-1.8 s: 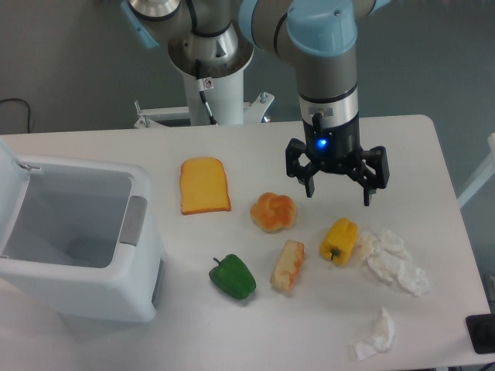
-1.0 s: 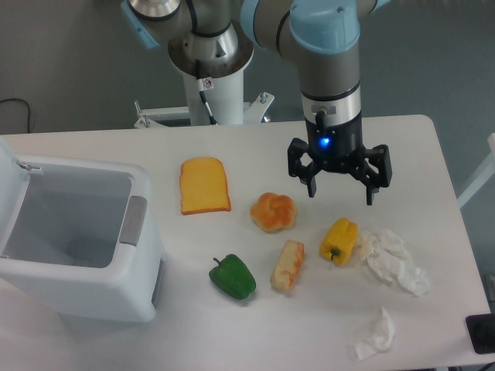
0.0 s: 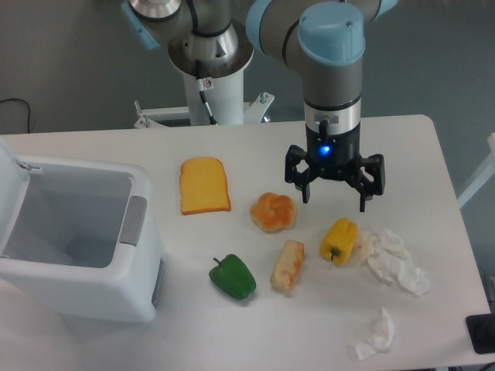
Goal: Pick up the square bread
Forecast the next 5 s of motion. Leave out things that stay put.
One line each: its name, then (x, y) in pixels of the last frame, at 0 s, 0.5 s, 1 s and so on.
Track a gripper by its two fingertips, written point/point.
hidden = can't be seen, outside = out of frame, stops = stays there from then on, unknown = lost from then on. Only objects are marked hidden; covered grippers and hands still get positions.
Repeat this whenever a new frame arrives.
gripper: (359, 207)/(307, 199) (356, 215)/(304, 208) (353, 218)/(302, 210) (353, 218)/(301, 210) (353, 218)/(301, 210) (351, 218)/(300, 210) (349, 219)/(298, 210) (338, 225)/(288, 213) (332, 241)/(287, 225) (332, 247)/(289, 231) (327, 256)/(285, 238)

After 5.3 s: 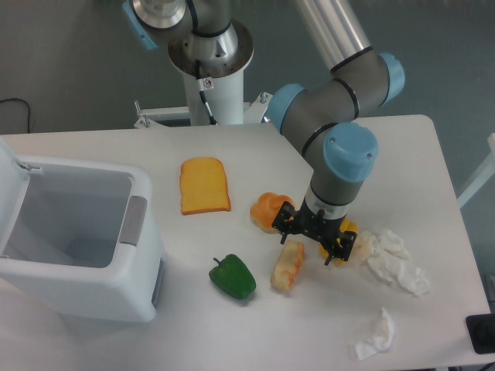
gripper: (326, 261)/(285, 241) (316, 267)/(277, 246) (313, 271)/(275, 250) (310, 272)/(274, 251) (304, 272)/(268, 250) (303, 274)/(267, 252) (304, 273)/(272, 254) (300, 272)/(276, 258) (299, 271)/(278, 258) stops

